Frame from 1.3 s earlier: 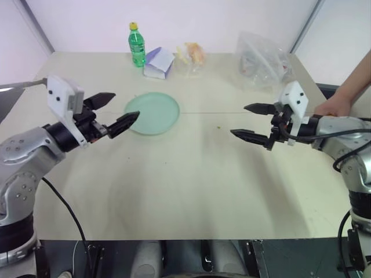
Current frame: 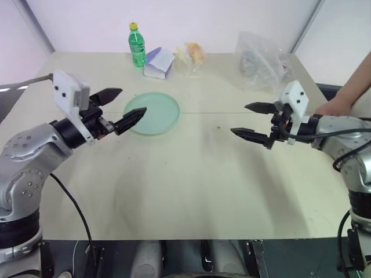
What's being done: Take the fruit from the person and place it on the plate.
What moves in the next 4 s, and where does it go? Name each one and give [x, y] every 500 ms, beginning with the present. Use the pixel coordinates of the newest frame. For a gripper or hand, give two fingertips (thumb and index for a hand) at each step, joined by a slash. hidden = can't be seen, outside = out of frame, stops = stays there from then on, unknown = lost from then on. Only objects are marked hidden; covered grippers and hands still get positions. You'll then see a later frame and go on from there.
yellow banana: hidden hidden [136, 24] [132, 26] [130, 27] [129, 28] [132, 34] [149, 94] [147, 108]
left gripper: [122, 90]/[147, 108] [122, 86]/[147, 103] [122, 81]/[147, 98] [115, 52]/[142, 59] [116, 34]/[141, 33] [120, 32]/[142, 29] [125, 40]/[144, 35] [143, 99]/[157, 95] [142, 112]/[155, 110]
right gripper: [245, 107]/[230, 129] [243, 102]/[228, 125] [241, 97]/[225, 121] [232, 77]/[214, 100] [230, 73]/[211, 95] [231, 75]/[212, 97] [232, 78]/[214, 100] [234, 85]/[216, 107] [234, 87]/[215, 109]
person's hand: [315, 113]/[318, 123] outside outside outside outside outside outside [303, 100]/[300, 110] outside

